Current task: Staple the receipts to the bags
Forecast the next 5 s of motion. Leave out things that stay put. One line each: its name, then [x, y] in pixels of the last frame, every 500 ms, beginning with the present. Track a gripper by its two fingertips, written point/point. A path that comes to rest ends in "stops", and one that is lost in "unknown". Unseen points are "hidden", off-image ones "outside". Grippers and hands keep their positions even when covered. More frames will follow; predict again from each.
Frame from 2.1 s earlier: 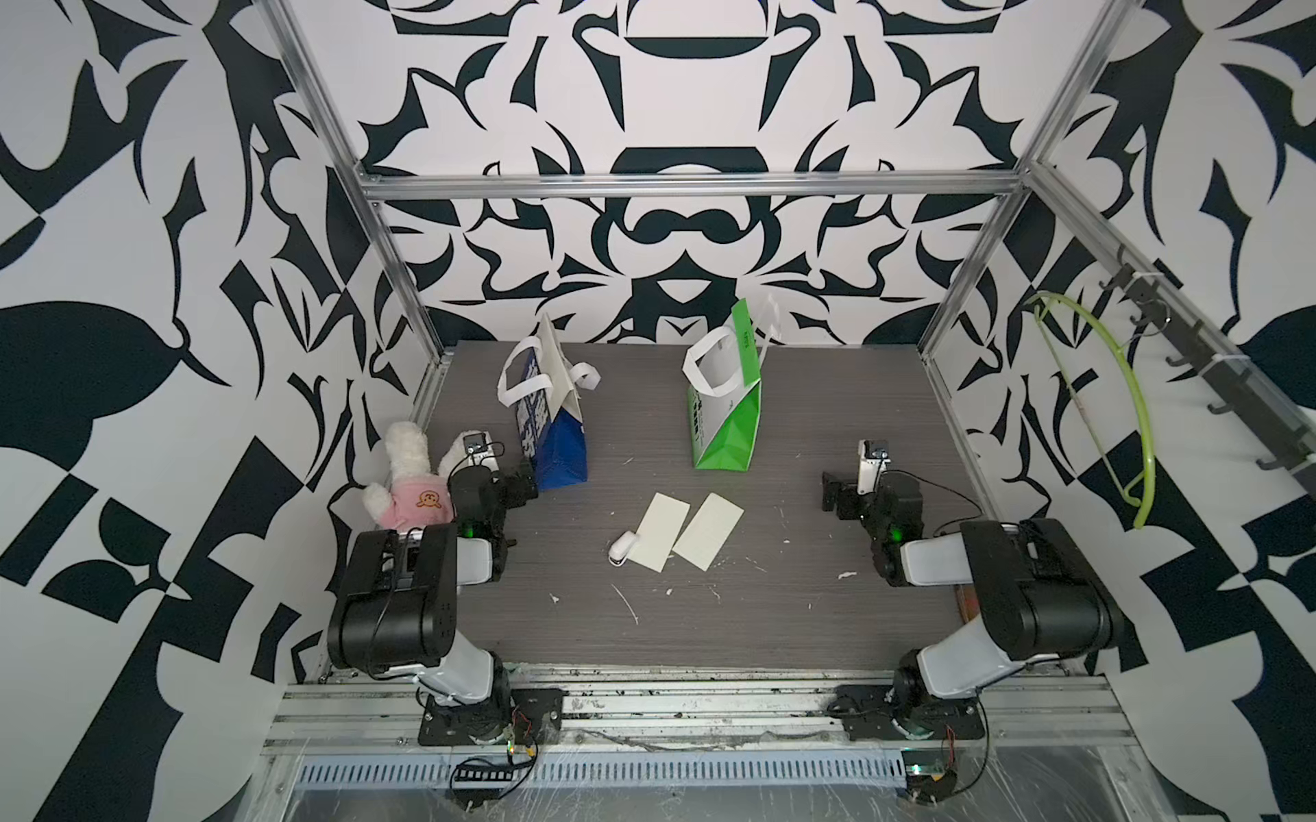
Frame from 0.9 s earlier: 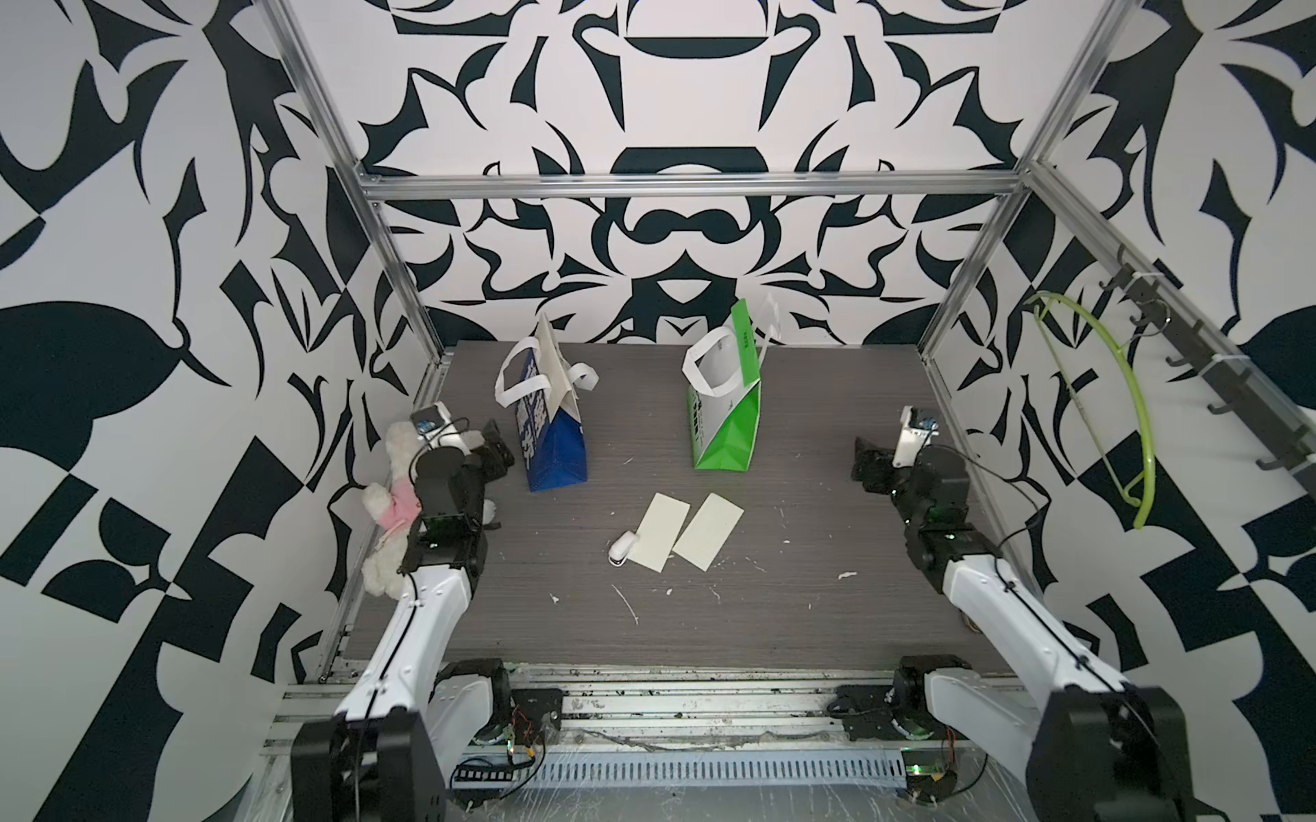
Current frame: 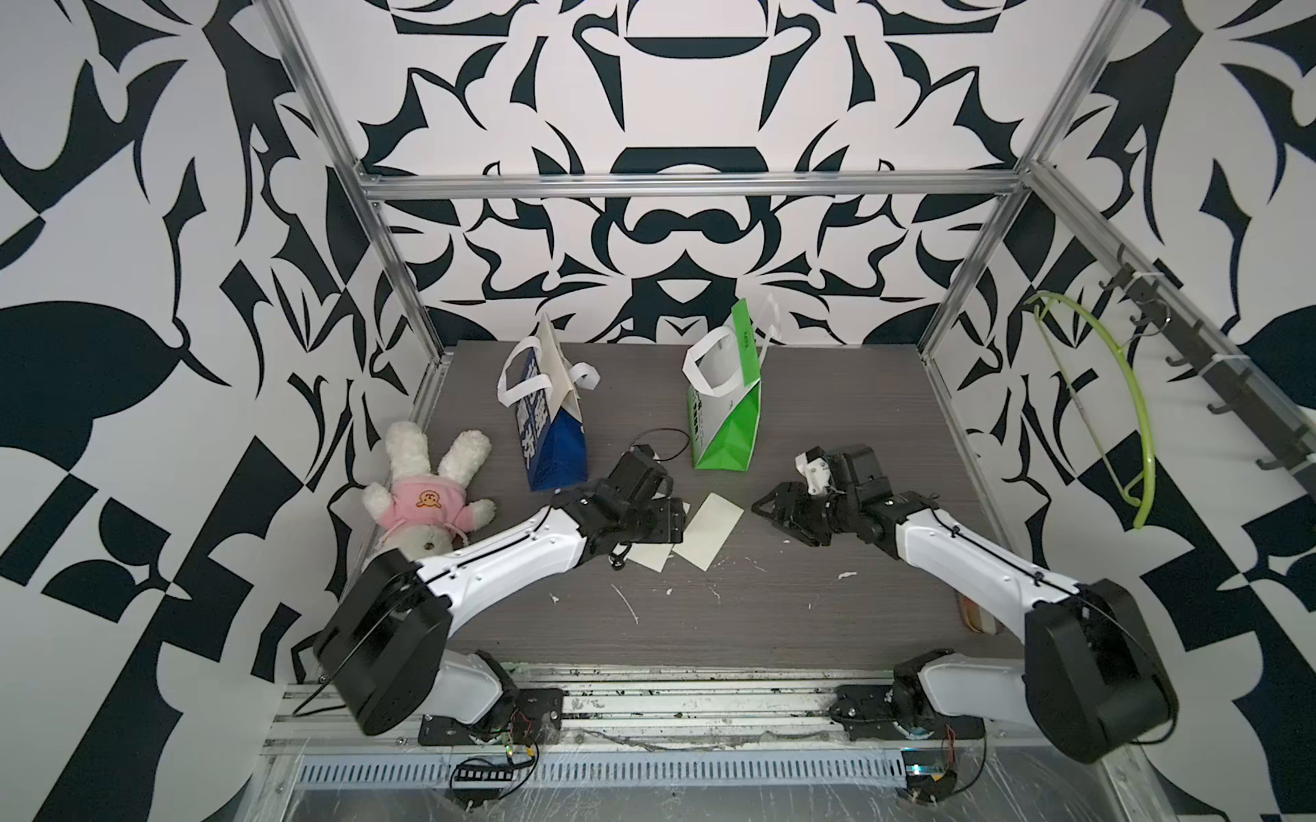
robot's left gripper: [646, 520]/[685, 520] [690, 516]/[717, 516] [692, 521]/[716, 521] [701, 522]/[725, 522] [718, 527]/[741, 527] [715, 524]/[738, 523] [717, 524]/[739, 523] [711, 524]/[737, 523] [680, 488]/[714, 490] [681, 520]/[713, 523] [692, 518]/[724, 519]

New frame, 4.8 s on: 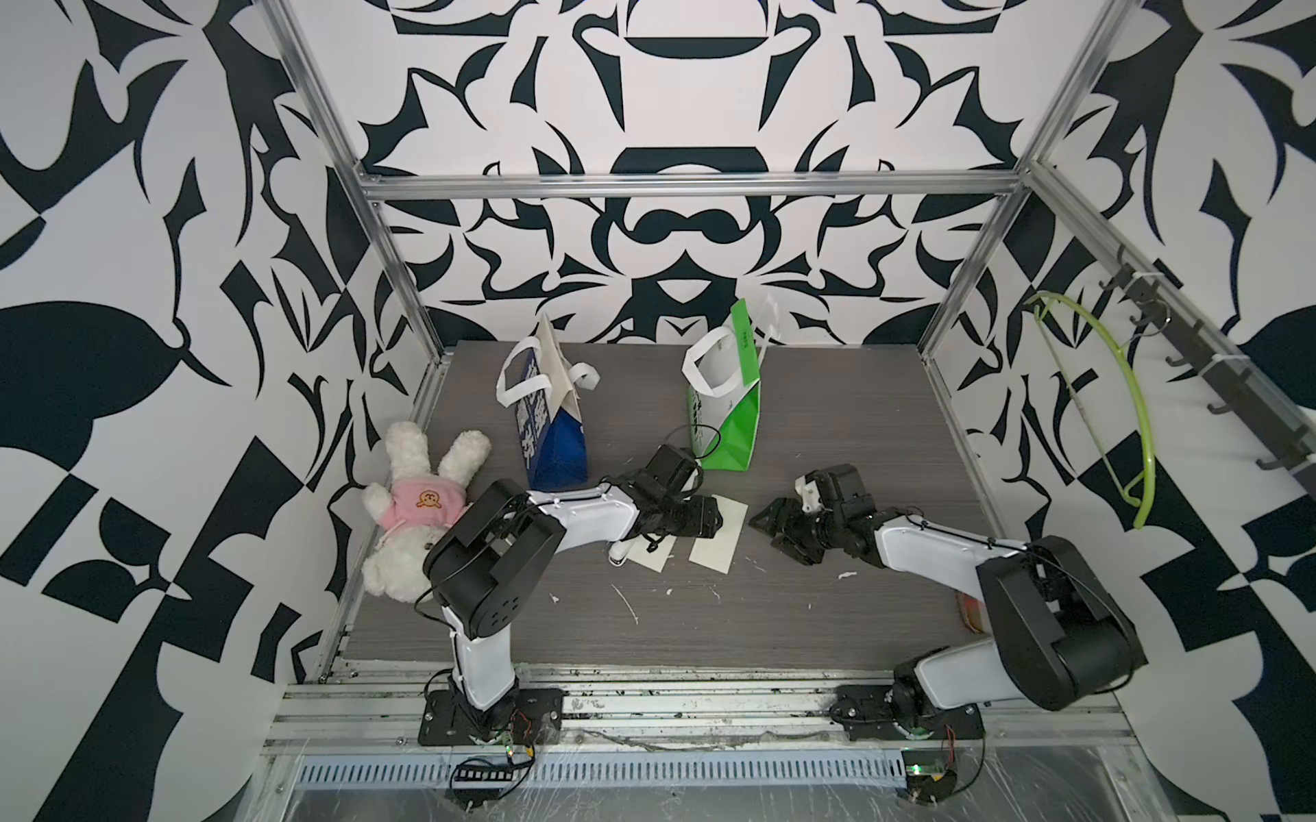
green and white bag: [726, 395] [726, 395] [726, 395] [726, 395] [726, 395] [724, 395] [722, 395] [707, 400] [671, 415] [646, 429] [646, 429]
blue and white bag: [547, 411] [547, 411] [547, 411] [547, 411] [547, 411] [547, 411] [547, 411] [546, 411] [544, 411] [522, 411] [520, 411]
robot's right gripper: [750, 522]/[769, 540] [737, 508]/[753, 527] [727, 496]/[740, 516] [729, 496]/[741, 516] [746, 484]/[760, 502] [753, 521]/[766, 532] [741, 530]/[759, 544] [734, 525]/[748, 537] [719, 514]/[735, 530] stops

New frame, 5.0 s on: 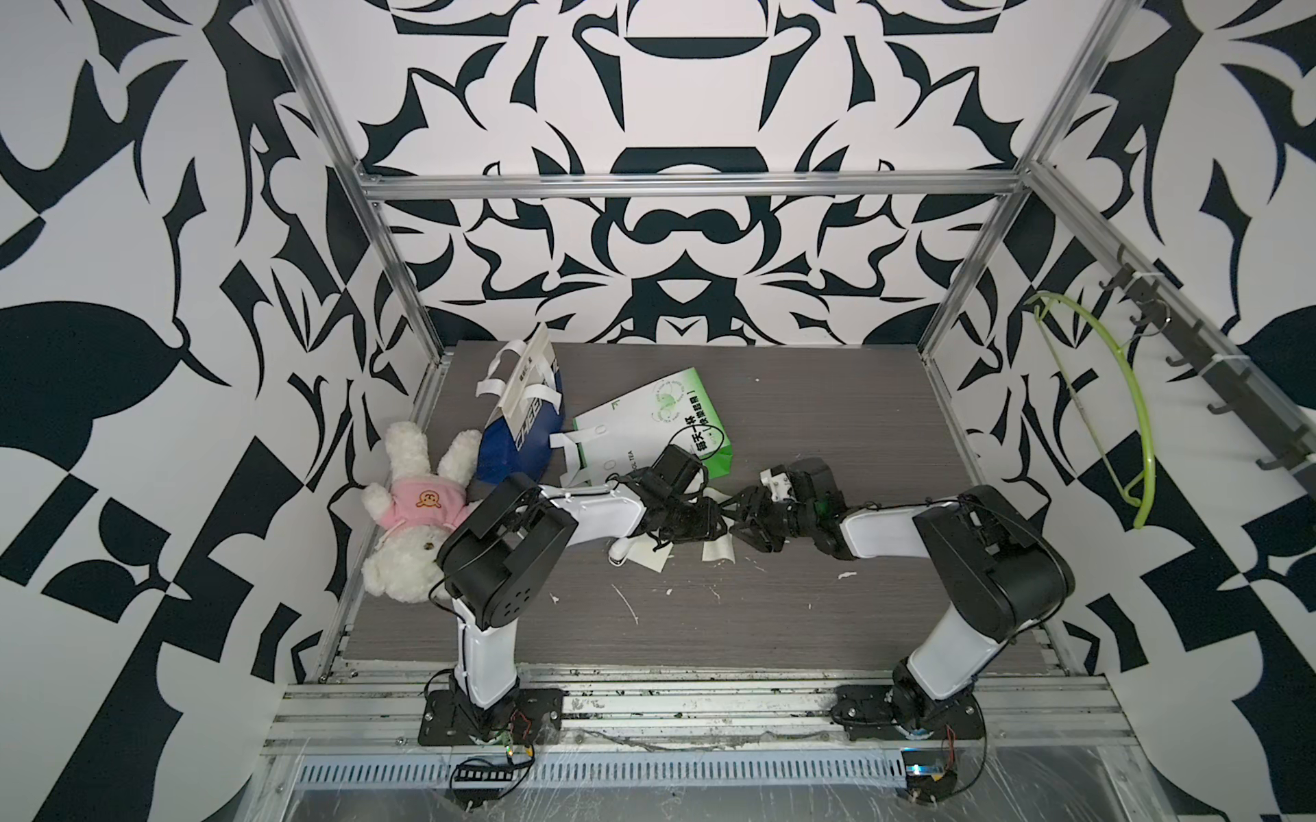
cream paper receipt: [716, 526] [717, 524] [718, 524] [713, 531] [716, 531] [739, 527] [739, 543] stops
robot's left gripper: [704, 532]/[723, 530] [705, 530]/[720, 528] [705, 530]/[717, 528] [701, 538]/[711, 537] [701, 540]/[710, 539] [707, 526]/[717, 525] [705, 522]/[715, 521] [695, 522]/[720, 522] [681, 503]/[701, 509] [694, 511]/[711, 520] [698, 513]/[713, 522]
robot's right gripper: [716, 510]/[728, 529] [717, 509]/[728, 528] [725, 511]/[738, 529] [742, 512]/[755, 526] [740, 513]/[752, 525] [743, 506]/[752, 516] [756, 502]/[765, 511] [766, 516]/[781, 524] [762, 529]/[770, 532] [756, 545]/[761, 547] [756, 552]/[756, 552]

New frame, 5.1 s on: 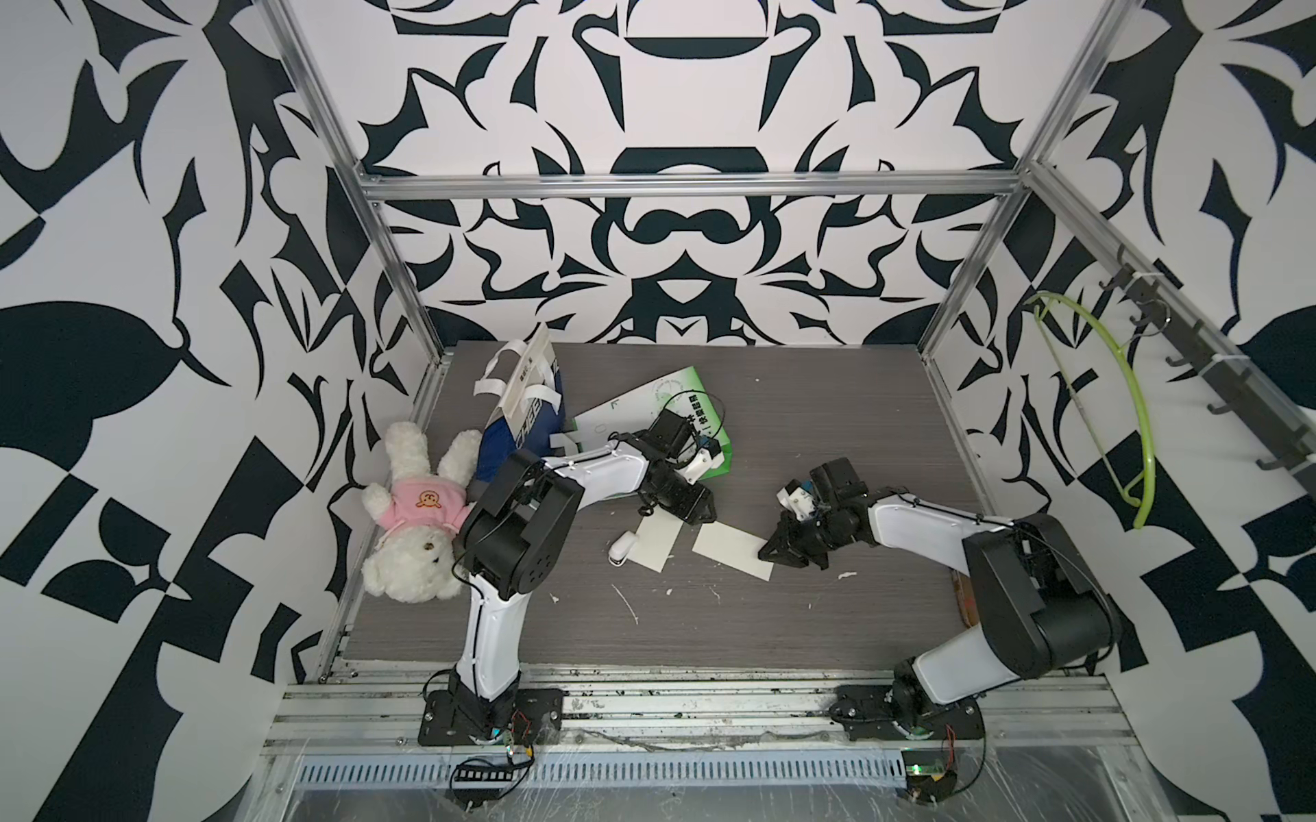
cream paper receipt: [734, 549] [734, 549] [734, 549] [734, 551] [734, 553] [736, 557] [733, 506] [745, 480] [757, 454] [763, 440] [763, 443]
robot's left gripper: [699, 512]/[714, 520] [702, 516]/[717, 525] [707, 516]/[717, 521] [706, 522]/[715, 527] [705, 527]/[711, 530] [707, 537]/[708, 537] [725, 483]/[726, 483] [734, 443]/[735, 442] [745, 429]/[745, 429] stops
robot's right gripper: [757, 555]/[757, 555] [760, 554]/[761, 554] [764, 555]/[764, 555] [764, 555]/[764, 555] [764, 555]/[764, 555] [763, 539]/[768, 541] [782, 508]/[800, 489] [793, 519]/[808, 489] [773, 495]/[788, 469] [765, 471]/[780, 452] [769, 453]/[770, 453]

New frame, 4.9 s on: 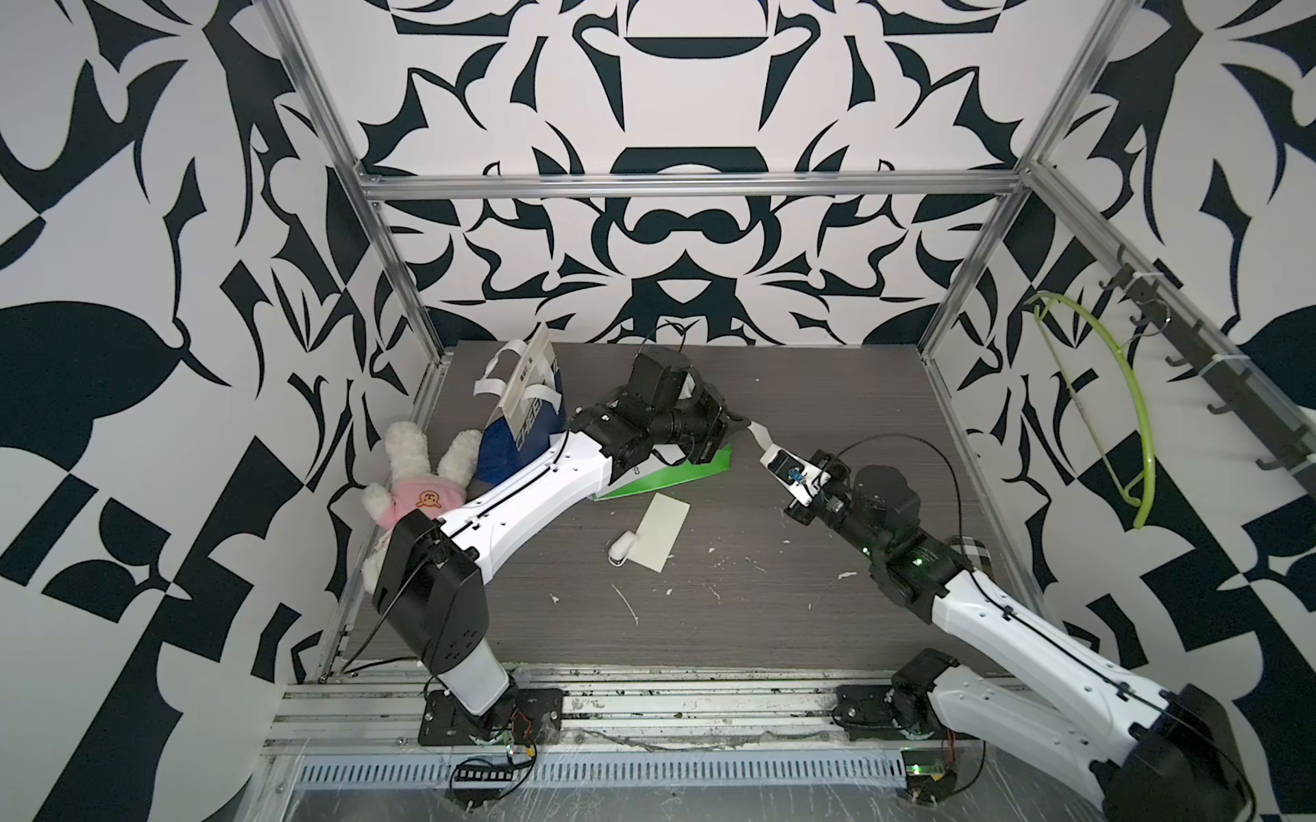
green and white bag: [648, 432] [648, 432] [648, 432] [648, 432] [653, 431] [659, 430] [664, 429] [665, 428] [668, 426] [672, 421] [677, 417]
cream paper receipt: [763, 440] [765, 450] [769, 434] [753, 448] [755, 448] [758, 448] [761, 448] [783, 430] [789, 417] [773, 411] [757, 405]
robot's left gripper: [748, 423]/[749, 423] [667, 416]/[683, 387] [582, 498]/[608, 474] [569, 509]/[592, 488] [589, 496]/[602, 482] [593, 499]/[607, 483] [609, 481]/[612, 477] [601, 481]/[613, 467] [598, 493]/[621, 469] [605, 482]/[628, 458] [610, 475]/[632, 450]
robot's right gripper: [769, 454]/[769, 453] [774, 450]/[774, 450] [777, 431]/[777, 431] [768, 439]/[768, 439] [768, 441]/[769, 441] [772, 437]/[772, 437] [775, 437]/[775, 437] [787, 433]/[787, 433] [810, 388]/[810, 388] [769, 389]/[769, 389] [753, 393]/[753, 393]

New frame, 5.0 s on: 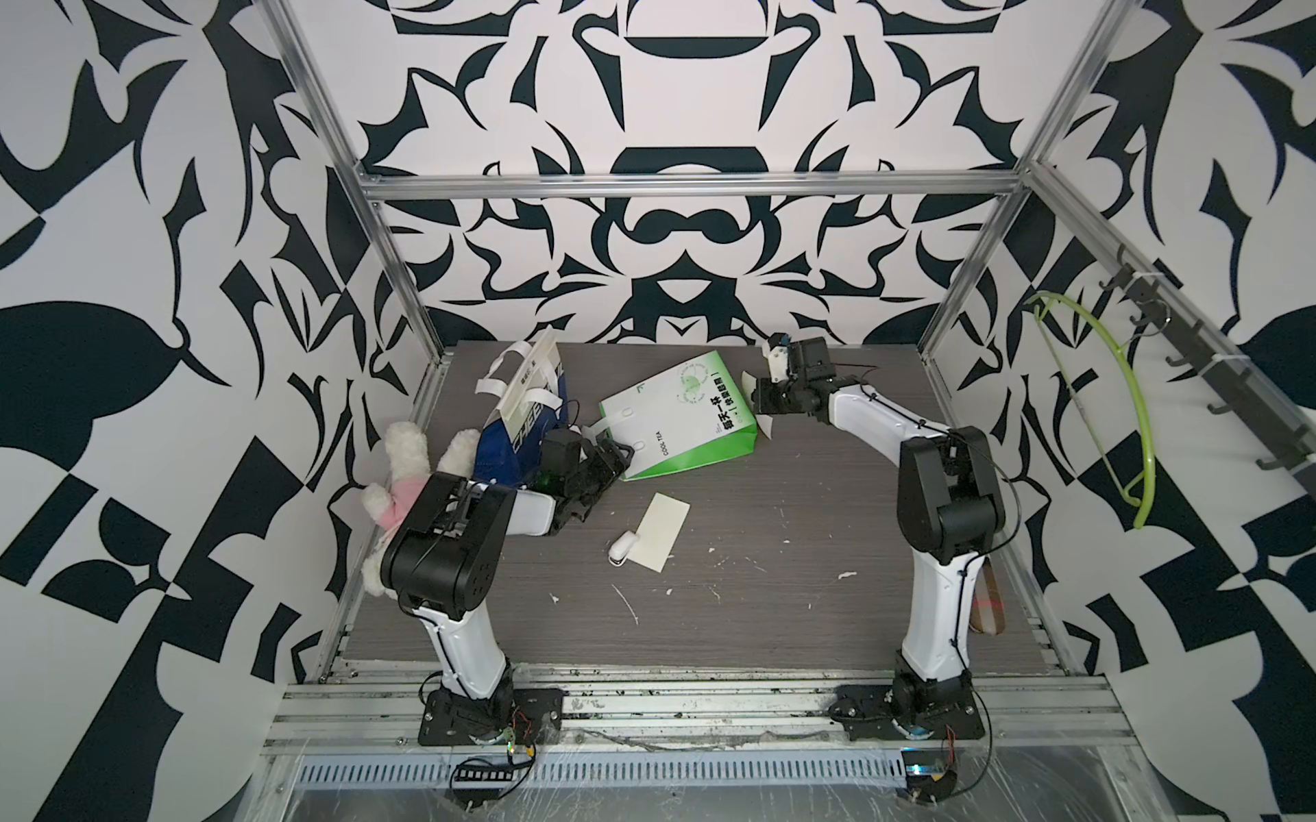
green and white bag: [677, 417] [677, 418] [677, 419] [678, 418] [681, 415] [686, 406] [713, 374] [730, 364] [730, 388] [731, 413] [729, 425]
cream paper receipt: [757, 405] [756, 406] [755, 407] [756, 406] [758, 405] [764, 405] [795, 397] [816, 395] [781, 396] [750, 397] [740, 415]
robot's left gripper: [610, 475]/[632, 450] [624, 471]/[640, 450] [613, 482]/[635, 457] [614, 483]/[634, 464] [628, 477]/[638, 464] [640, 457]/[641, 456] [670, 362]/[671, 362] [669, 374]/[670, 375] [664, 374]/[664, 375] [664, 390]/[664, 391] [668, 393]/[668, 395]
robot's right gripper: [753, 393]/[753, 393] [750, 398]/[750, 398] [749, 398]/[749, 398] [748, 398]/[749, 398] [748, 397]/[748, 397] [756, 394]/[756, 394] [830, 372]/[830, 372] [832, 387]/[832, 387] [812, 396]/[812, 396] [767, 391]/[767, 391] [755, 404]/[755, 404]

